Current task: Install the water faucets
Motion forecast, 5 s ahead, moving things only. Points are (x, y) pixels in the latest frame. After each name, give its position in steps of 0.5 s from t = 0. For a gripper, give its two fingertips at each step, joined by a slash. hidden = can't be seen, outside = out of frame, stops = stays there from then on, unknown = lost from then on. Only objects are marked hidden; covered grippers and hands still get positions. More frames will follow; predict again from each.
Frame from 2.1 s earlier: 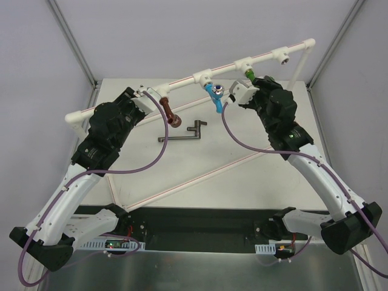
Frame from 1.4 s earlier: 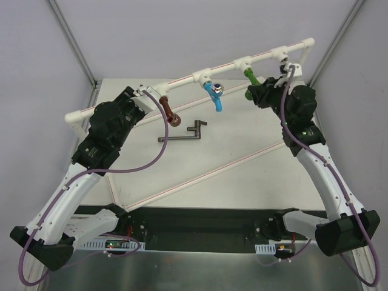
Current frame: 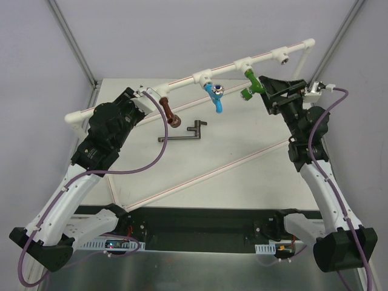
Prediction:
green faucet: (253, 85) (253, 85) (253, 85) (253, 85) (253, 85) (253, 82) (254, 75) (257, 80) stops
robot's right gripper: (261, 77)/(261, 89) (262, 88)/(288, 84) (259, 104)/(275, 80) (257, 100)/(264, 76) (257, 91)/(262, 83) (252, 91)/(260, 87) (250, 80)/(250, 83) (250, 76)/(245, 84) (250, 78)/(257, 86) (254, 84)/(259, 87) (255, 83)/(254, 85)

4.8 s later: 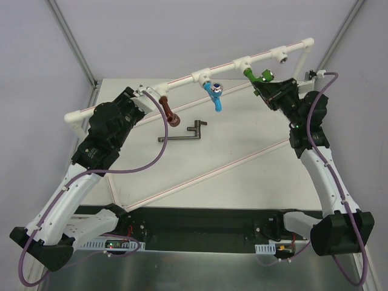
green faucet: (258, 79) (258, 83) (258, 83) (258, 83) (257, 84) (252, 84) (247, 75) (246, 80) stops
blue faucet: (215, 95) (215, 96) (215, 96) (215, 96) (215, 96) (214, 95) (210, 87) (210, 93) stops
robot's left gripper: (133, 91)/(142, 98) (133, 92)/(142, 99) (133, 92)/(142, 99) (133, 92)/(142, 99) (133, 92)/(142, 99) (133, 92)/(142, 99) (130, 89)/(139, 96) (131, 91)/(138, 96) (133, 93)/(138, 96) (134, 93)/(138, 95) (140, 98)/(140, 98)
robot's right gripper: (254, 84)/(255, 85) (257, 78)/(256, 92) (262, 89)/(284, 89) (251, 98)/(274, 80) (254, 94)/(267, 82) (252, 91)/(256, 91) (245, 79)/(245, 81) (245, 76)/(242, 83) (246, 80)/(243, 90) (252, 85)/(264, 86) (247, 100)/(270, 80)

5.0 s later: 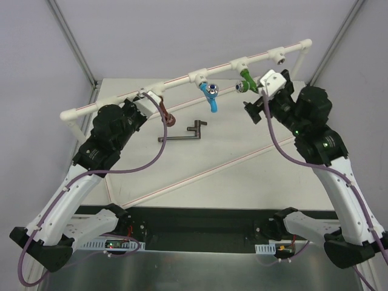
green faucet: (247, 83) (247, 83) (246, 79) (250, 79) (247, 80) (247, 79) (247, 81) (246, 81) (242, 79) (238, 76) (238, 77)
white pipe frame: (189, 114) (189, 114) (188, 113) (188, 113) (184, 112) stops
blue faucet: (211, 95) (210, 94) (208, 93) (208, 93) (201, 93) (202, 92) (202, 92) (202, 92) (201, 89) stops
brown faucet: (166, 112) (165, 111) (162, 110) (162, 110) (157, 110) (158, 109) (158, 109) (158, 108) (157, 107) stops
robot's left gripper: (141, 101)/(141, 101) (138, 107)/(146, 114) (99, 91)/(127, 106) (114, 85)/(135, 104) (112, 81)/(129, 95) (118, 82)/(126, 89) stops
robot's right gripper: (245, 101)/(267, 80) (242, 95)/(259, 75) (250, 84)/(251, 83) (251, 84)/(252, 84) (247, 85)/(247, 86) (250, 85)/(248, 89) (246, 93)/(263, 91) (236, 103)/(257, 87) (239, 93)/(250, 89) (237, 85)/(237, 85) (235, 80)/(233, 83)

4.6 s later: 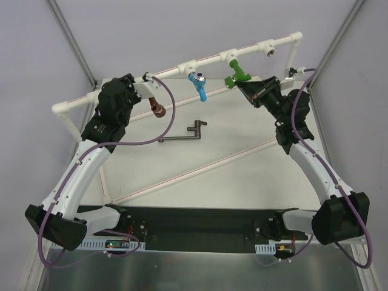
green faucet: (236, 74) (239, 78) (241, 82) (241, 82) (241, 82) hidden hidden (241, 81) stops
blue faucet: (198, 84) (200, 88) (202, 91) stops
robot's right gripper: (236, 82)/(236, 82) (238, 81)/(238, 85) (246, 96)/(268, 84) (246, 106)/(260, 82) (244, 96)/(249, 73) (245, 85)/(248, 79) (239, 88)/(247, 84) (237, 89)/(249, 88) (231, 98)/(252, 79) (230, 89)/(243, 73) (231, 84)/(244, 72)

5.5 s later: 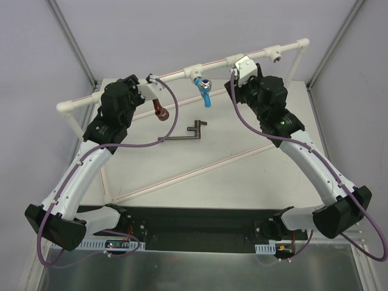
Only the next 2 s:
robot's left gripper: (122, 80)/(128, 87) (122, 80)/(131, 89) (110, 74)/(136, 89) (79, 110)/(113, 115) (94, 125)/(124, 131)
robot's right gripper: (231, 83)/(246, 73) (231, 86)/(253, 74) (265, 91)/(295, 80) (293, 121)/(325, 119) (302, 132)/(332, 137)

